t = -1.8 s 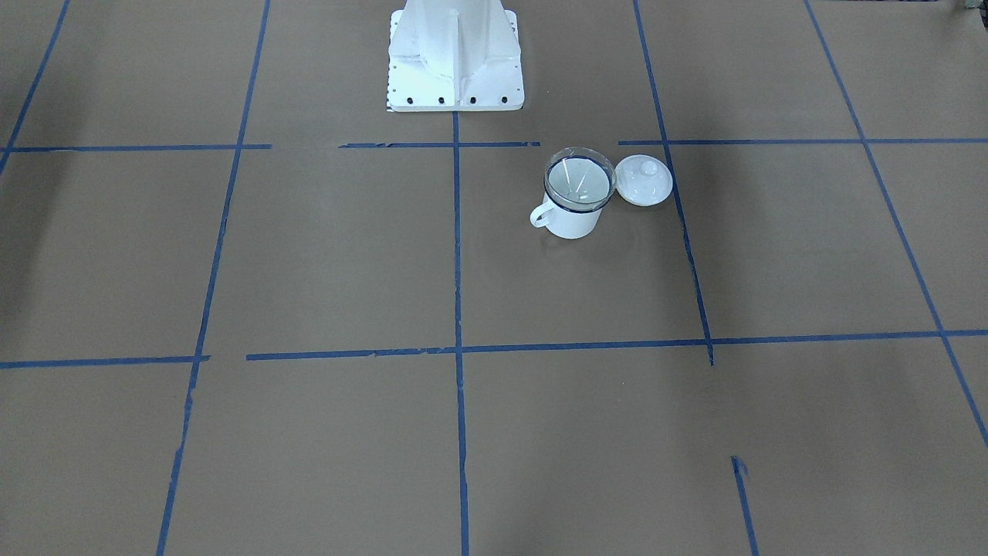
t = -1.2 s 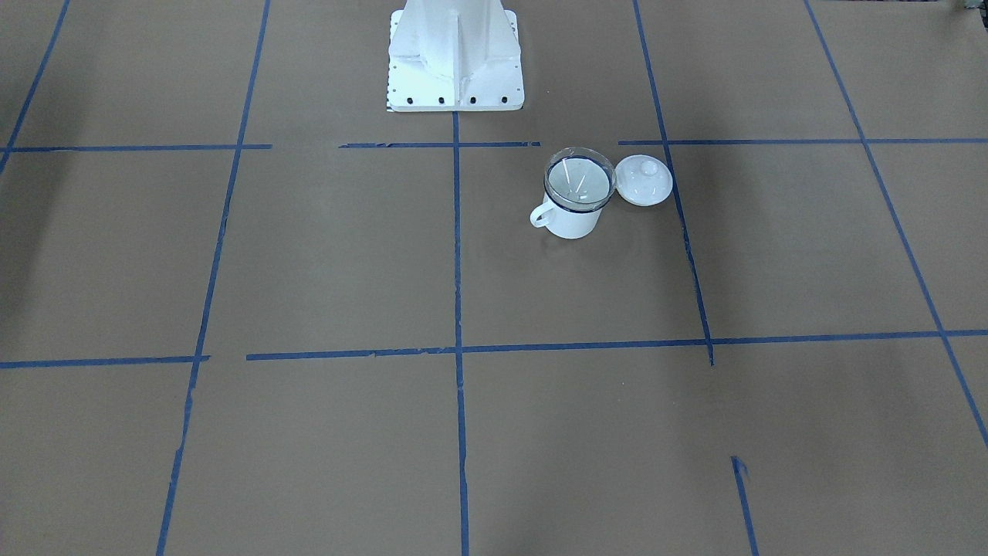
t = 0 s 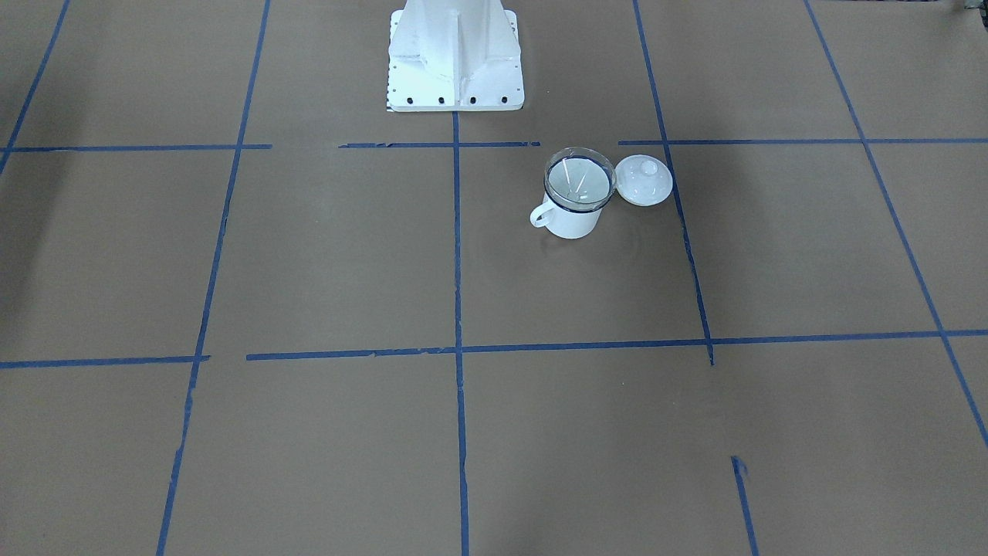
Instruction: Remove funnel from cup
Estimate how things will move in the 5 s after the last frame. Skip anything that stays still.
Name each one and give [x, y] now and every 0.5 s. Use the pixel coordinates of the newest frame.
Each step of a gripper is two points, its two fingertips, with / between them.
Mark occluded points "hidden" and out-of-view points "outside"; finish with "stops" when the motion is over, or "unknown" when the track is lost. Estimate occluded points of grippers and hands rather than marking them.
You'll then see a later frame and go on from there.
clear glass funnel: [579, 185] [579, 185] [579, 185] [579, 185] [579, 185] [579, 185] [587, 180] [606, 170] [624, 167] [641, 224] [654, 303]
robot's left gripper: outside [880, 177]/[843, 199] [726, 153]/[691, 186] [636, 151]/[602, 187] [600, 172]/[567, 207] [583, 188]/[554, 220] [571, 199]/[561, 212] [576, 185]/[574, 188] [609, 183]/[608, 185] [625, 270]/[624, 272] [649, 369]/[648, 371]

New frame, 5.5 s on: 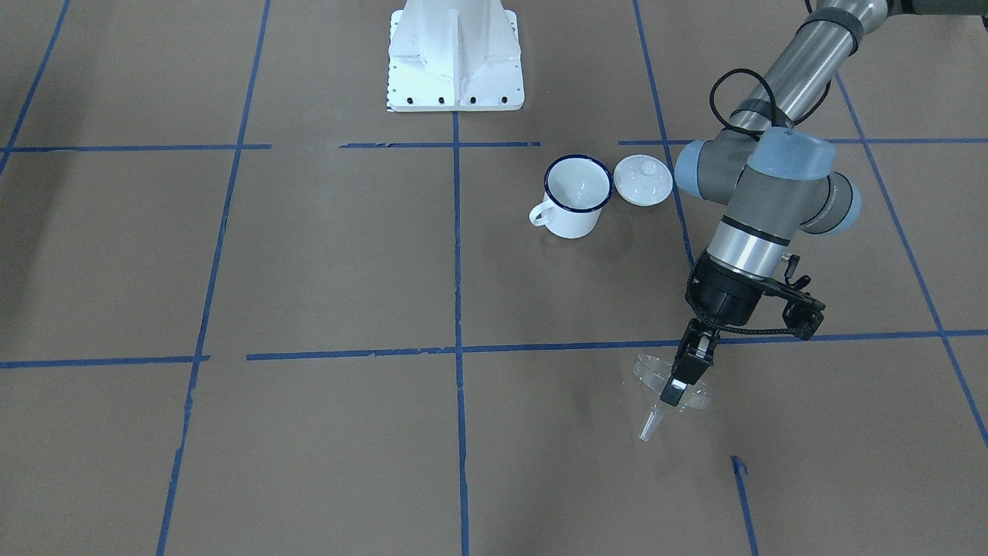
clear glass funnel: [668, 389] [657, 397] [642, 400] [633, 402] stops
robot's left gripper: [666, 402]/[666, 404] [658, 407]/[658, 409] [642, 406]/[642, 408] [635, 393]/[633, 407] [637, 322]/[617, 346] [700, 202]/[662, 224] [687, 150]/[653, 174] [665, 151]/[634, 177] [657, 160]/[632, 181] [650, 167]/[637, 179] [657, 149]/[646, 159]

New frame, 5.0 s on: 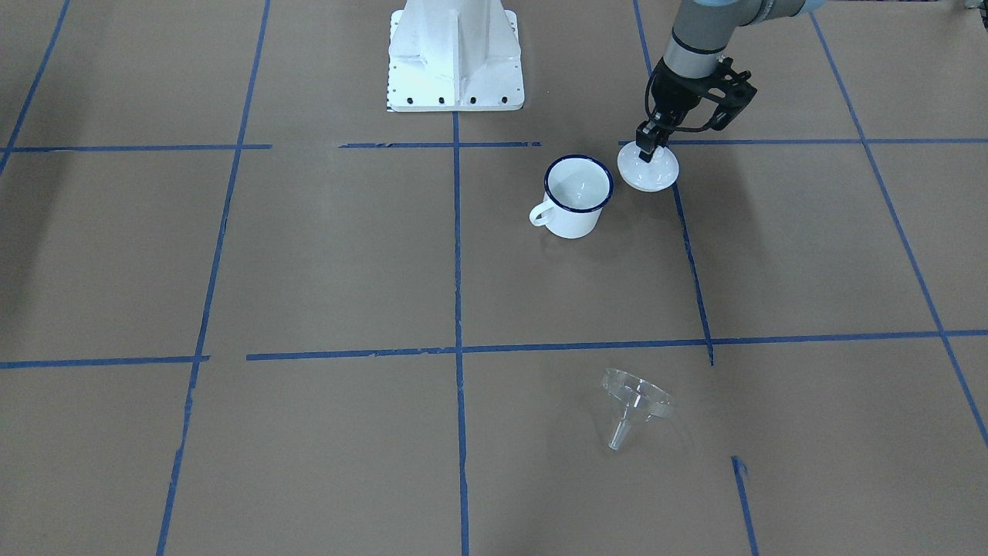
white round lid: [648, 165] [625, 164] [601, 163] [586, 164] [583, 170] [580, 176] [580, 179] stops
robot's left gripper: [655, 152]/[644, 162] [651, 132]/[640, 143] [613, 133]/[601, 145] [589, 150]/[575, 162] [585, 152]/[572, 164] [589, 158]/[575, 170] [590, 161]/[576, 173] [588, 167]/[575, 179] [586, 170]/[572, 182] [589, 166]/[569, 184] [613, 161]/[573, 190]

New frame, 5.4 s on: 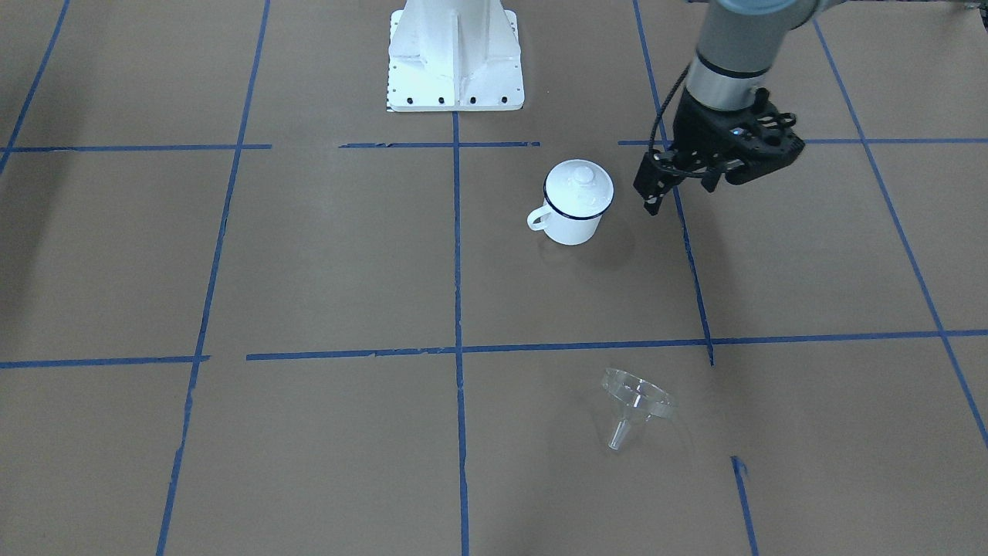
robot's left gripper: [702, 191]/[650, 211] [919, 201]/[858, 207] outside outside outside outside outside outside outside outside outside

